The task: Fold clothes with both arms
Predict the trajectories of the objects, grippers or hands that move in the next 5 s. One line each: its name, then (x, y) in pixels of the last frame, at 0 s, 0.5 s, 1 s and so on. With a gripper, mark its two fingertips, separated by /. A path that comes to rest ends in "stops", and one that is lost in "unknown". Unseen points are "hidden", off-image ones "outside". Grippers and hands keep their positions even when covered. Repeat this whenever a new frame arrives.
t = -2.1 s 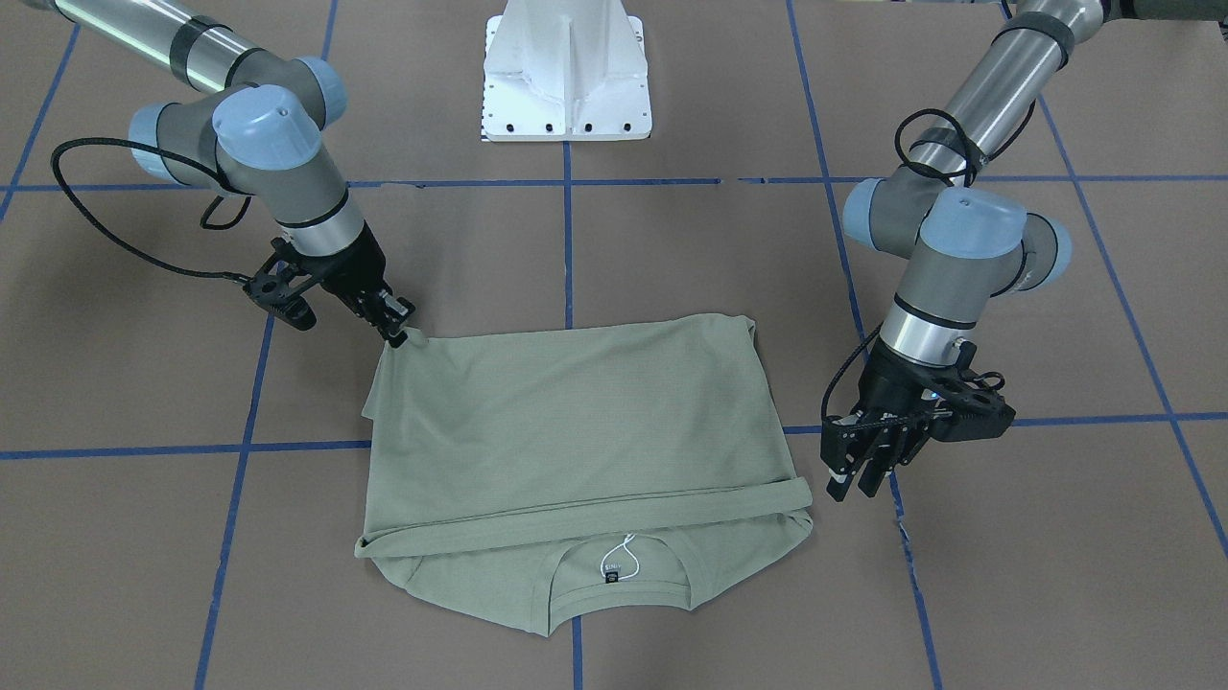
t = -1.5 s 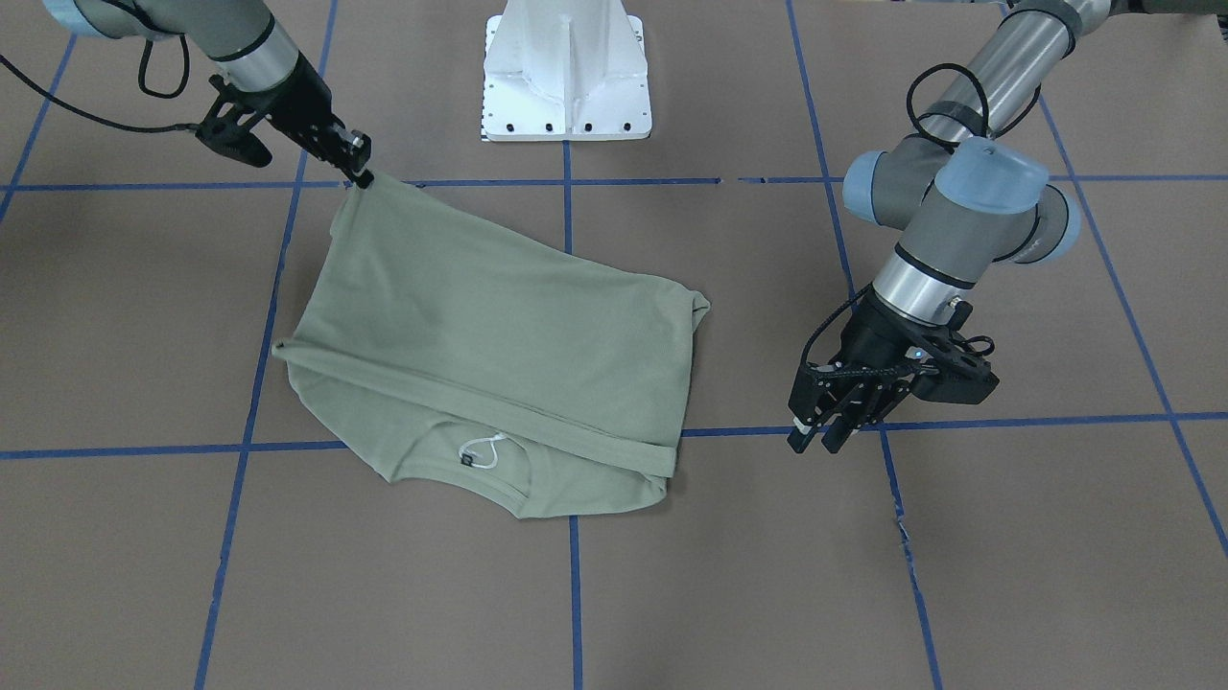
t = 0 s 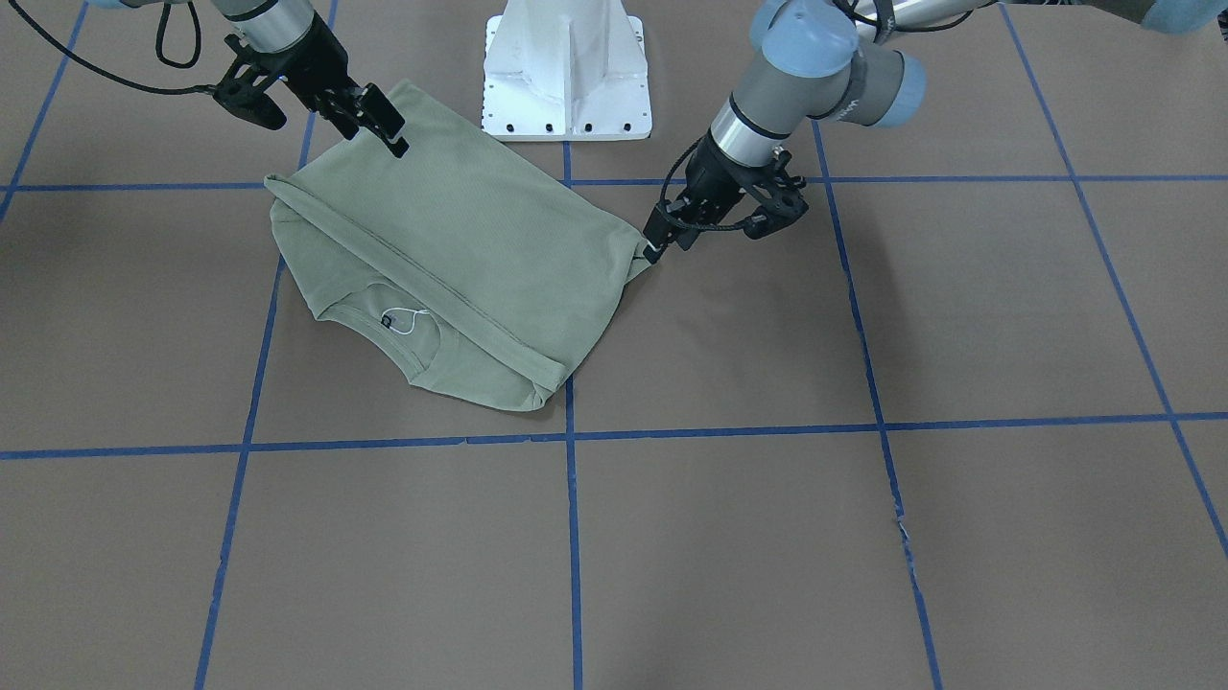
olive green T-shirt: (447, 255) (447, 255) (447, 255) (447, 255) (457, 264) (520, 320) (582, 377) (621, 411) stops
robot's left gripper: (679, 251)/(649, 263) (653, 226)/(622, 237) (653, 233)/(625, 243) (651, 250)/(635, 255) (651, 264)/(650, 264) (711, 330)/(711, 331) (794, 485)/(794, 485) (773, 573)/(771, 574) (808, 502)/(778, 505) (839, 453)/(810, 453) (847, 443)/(819, 443)
robot's right gripper: (404, 153)/(358, 137) (401, 164)/(355, 147) (400, 167)/(355, 150) (400, 167)/(354, 150) (398, 169)/(353, 151) (396, 171)/(351, 153) (383, 186)/(340, 167) (398, 242)/(356, 220) (468, 289)/(418, 268) (543, 286)/(477, 283) (574, 265)/(511, 271)

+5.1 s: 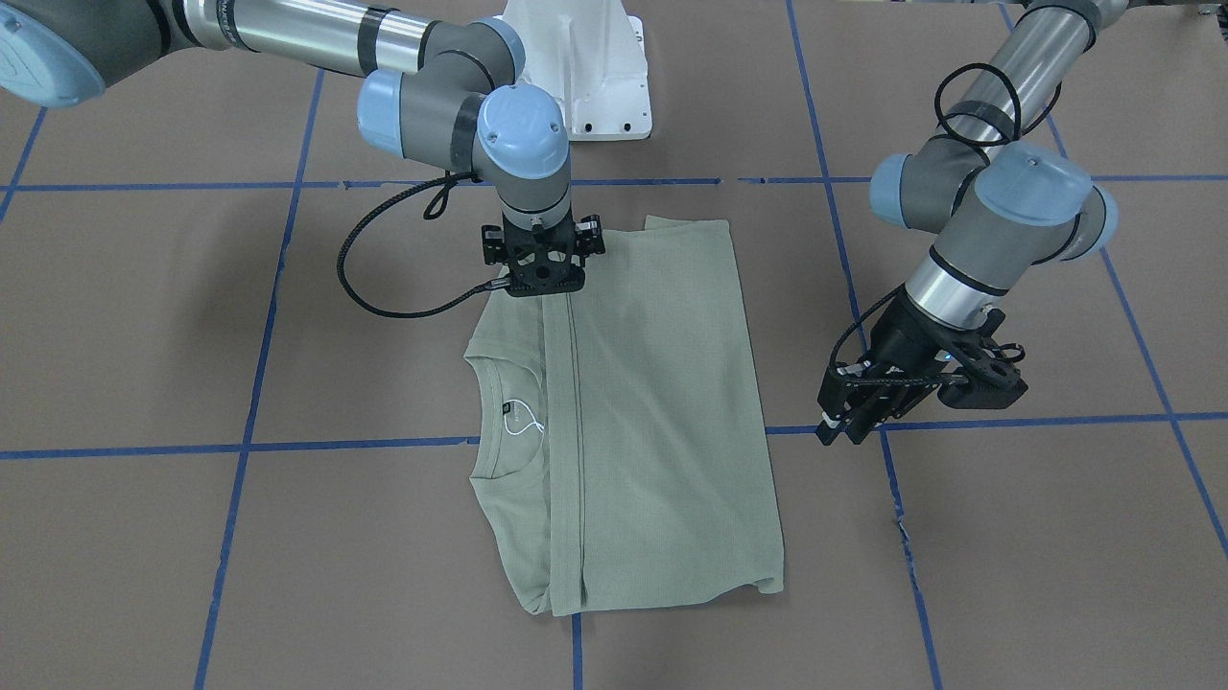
robot's right gripper: (579, 262)/(516, 269) (577, 256)/(514, 261) (553, 255)/(491, 257) (457, 236)/(392, 241) (474, 228)/(408, 238) (550, 276)/(485, 289) (563, 294)/(501, 305) (547, 301)/(486, 311) (467, 310)/(403, 321) (447, 329)/(378, 343) (561, 397)/(494, 412)

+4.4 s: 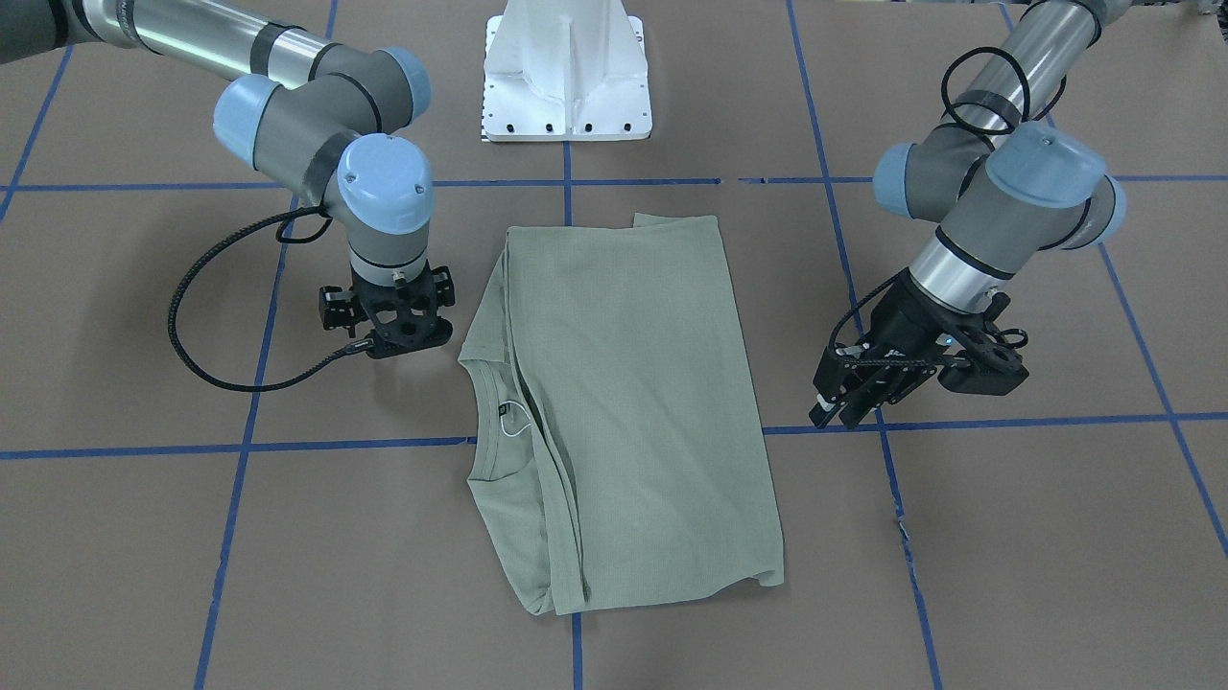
robot's right gripper: (426, 319)/(357, 333) (546, 384)/(478, 399) (569, 430)/(502, 445) (489, 490)/(415, 507) (503, 477)/(426, 483) (535, 360)/(468, 349) (532, 262)/(482, 241) (527, 249)/(488, 229) (521, 261)/(484, 241) (524, 262)/(490, 244) (532, 265)/(499, 248)

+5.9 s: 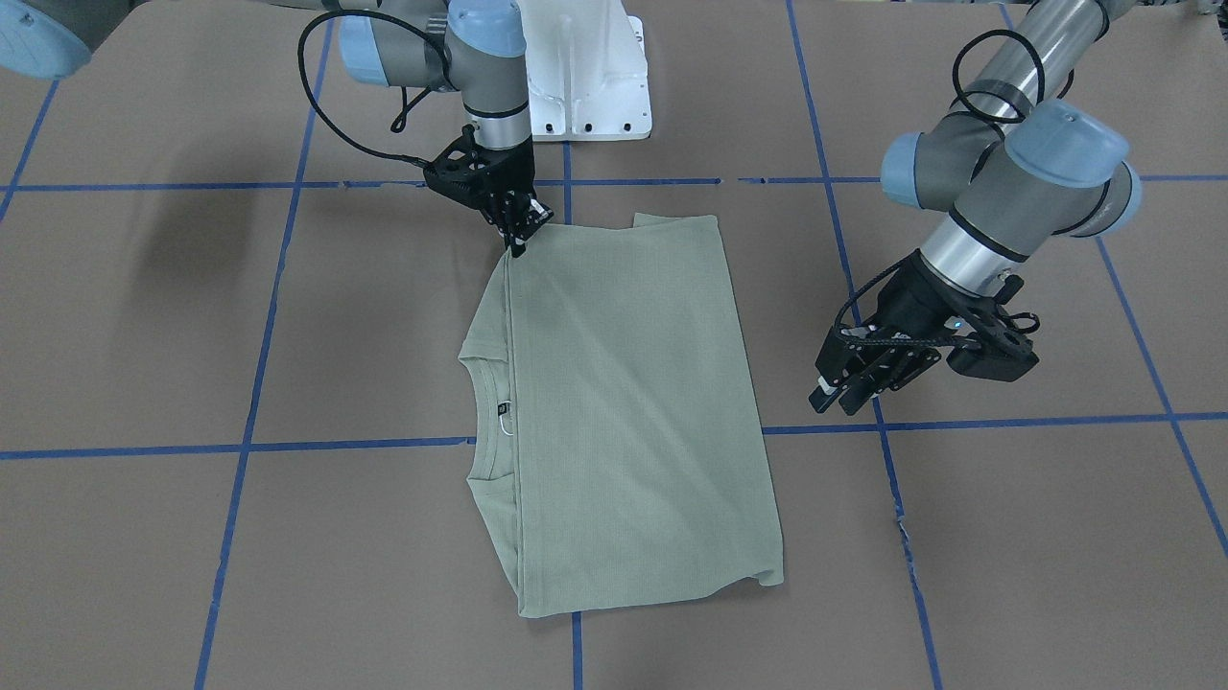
olive green T-shirt: (626, 414) (613, 400) (610, 395) (608, 391) (606, 389) (606, 389) (603, 379) (595, 359) (587, 338) (585, 334) (587, 347)
robot's left gripper: (843, 412)/(815, 409) (828, 357)/(804, 357) (746, 247)/(723, 247) (723, 221)/(700, 225) (713, 209)/(690, 213) (709, 208)/(686, 212) (703, 208)/(687, 211) (694, 208)/(693, 209) (674, 174)/(673, 174) (642, 95)/(640, 95) (660, 141)/(659, 141)
robot's right gripper: (518, 255)/(515, 253) (512, 232)/(509, 231) (509, 220)/(506, 219) (509, 219)/(506, 218) (510, 218)/(507, 217) (510, 218)/(507, 217) (510, 218)/(507, 216) (510, 217)/(507, 216) (498, 196)/(495, 195) (485, 158)/(482, 157) (476, 203)/(472, 202)

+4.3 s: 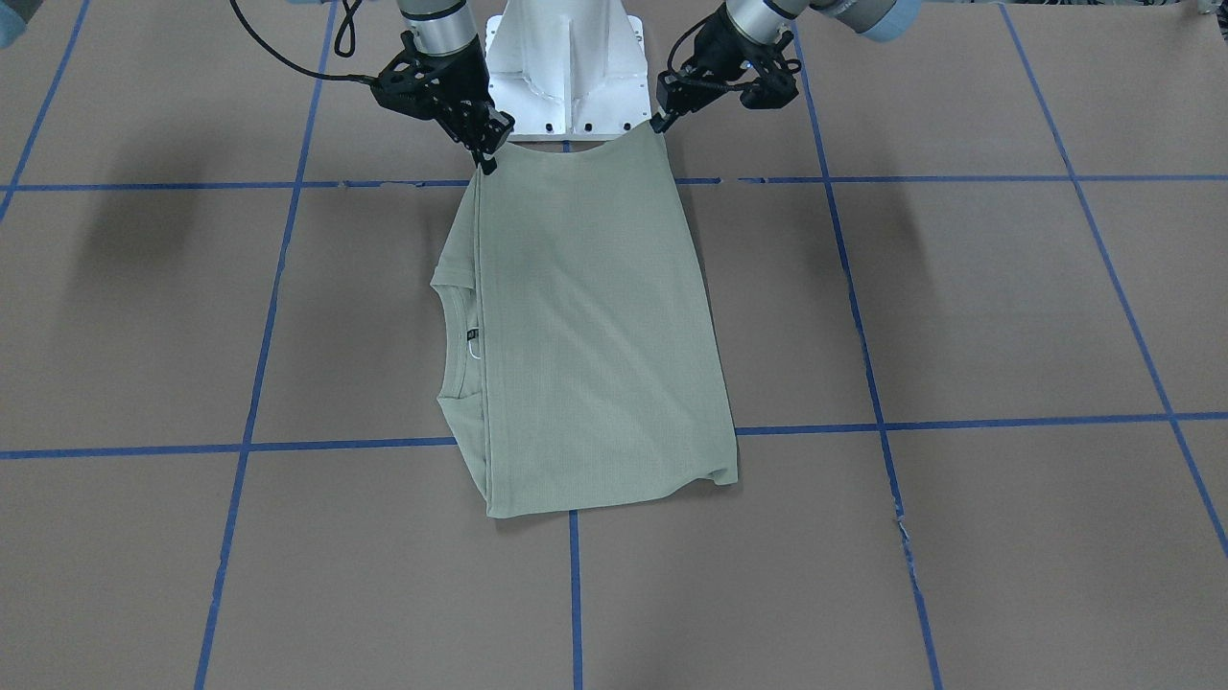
olive green T-shirt: (583, 328) (586, 341) (589, 354) (591, 370) stops
robot's left gripper: (652, 129)/(651, 129) (649, 100)/(648, 100) (674, 197)/(672, 197) (705, 277)/(703, 278) (715, 323)/(714, 324) (749, 418)/(740, 419) (800, 473)/(770, 477) (807, 467)/(778, 470) (825, 467)/(796, 470) stops
robot's right gripper: (490, 172)/(487, 171) (478, 170)/(475, 169) (482, 258)/(479, 257) (508, 348)/(504, 346) (514, 382)/(510, 380) (509, 447)/(478, 431) (484, 515)/(423, 489) (532, 462)/(472, 441) (562, 394)/(552, 391) (561, 391)/(561, 391) (500, 479)/(500, 479)

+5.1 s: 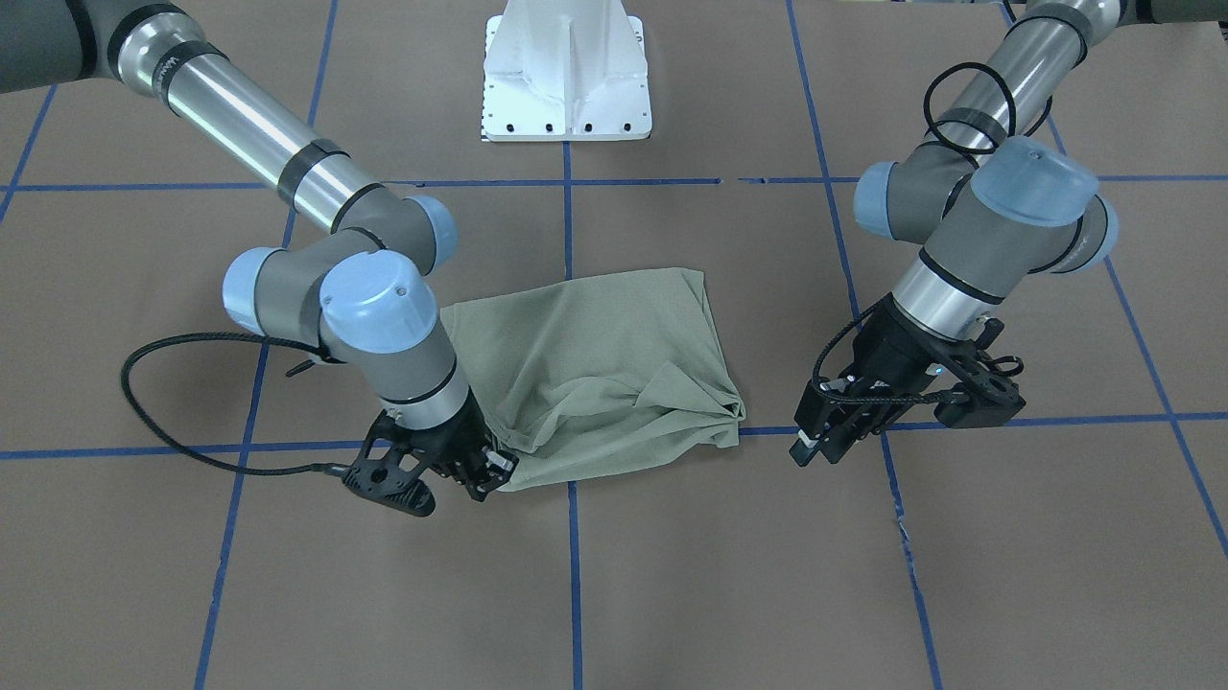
robot's left gripper: (825, 461)/(796, 463) (749, 418)/(727, 419) (664, 369)/(664, 369) (627, 357)/(627, 358) (614, 381)/(614, 381) (635, 452)/(634, 452) (655, 541)/(654, 542) (674, 452)/(673, 452) (645, 358)/(644, 358) (643, 341)/(642, 341) (659, 364)/(658, 364)
robot's right gripper: (486, 492)/(486, 492) (410, 534)/(410, 534) (318, 524)/(308, 521) (312, 512)/(255, 496) (314, 510)/(247, 492) (313, 509)/(246, 492) (315, 508)/(248, 490) (298, 508)/(231, 490) stops

